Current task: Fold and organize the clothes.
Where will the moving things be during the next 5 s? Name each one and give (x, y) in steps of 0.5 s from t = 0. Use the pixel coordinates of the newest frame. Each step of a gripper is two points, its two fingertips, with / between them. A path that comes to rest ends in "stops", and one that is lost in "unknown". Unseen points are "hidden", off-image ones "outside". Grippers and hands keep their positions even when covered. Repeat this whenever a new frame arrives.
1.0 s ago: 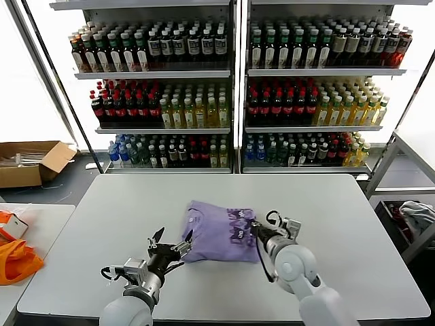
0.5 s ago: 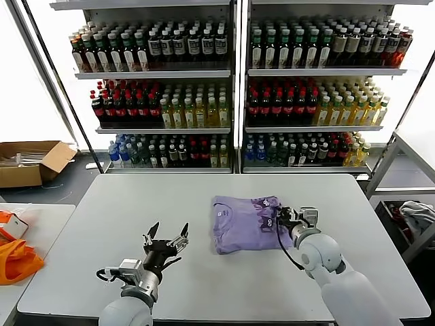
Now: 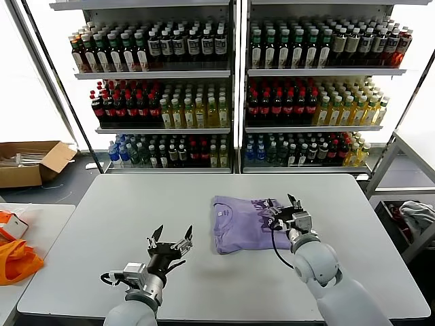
robot's left gripper: (163, 226)/(190, 226) (165, 233)/(192, 234) (168, 239)/(195, 239) (169, 241)/(196, 242) (170, 241)/(197, 242) (170, 241)/(197, 242) (169, 242)/(196, 243) (165, 234)/(193, 234) (161, 230)/(190, 231) stops
robot's right gripper: (289, 196)/(271, 200) (281, 199)/(258, 199) (278, 205)/(255, 204) (279, 211)/(256, 209) (271, 208)/(247, 211) (269, 225)/(244, 230) (273, 222)/(248, 227) (308, 208)/(279, 210) (353, 213)/(321, 211) (358, 219)/(326, 216) (360, 219)/(327, 216)

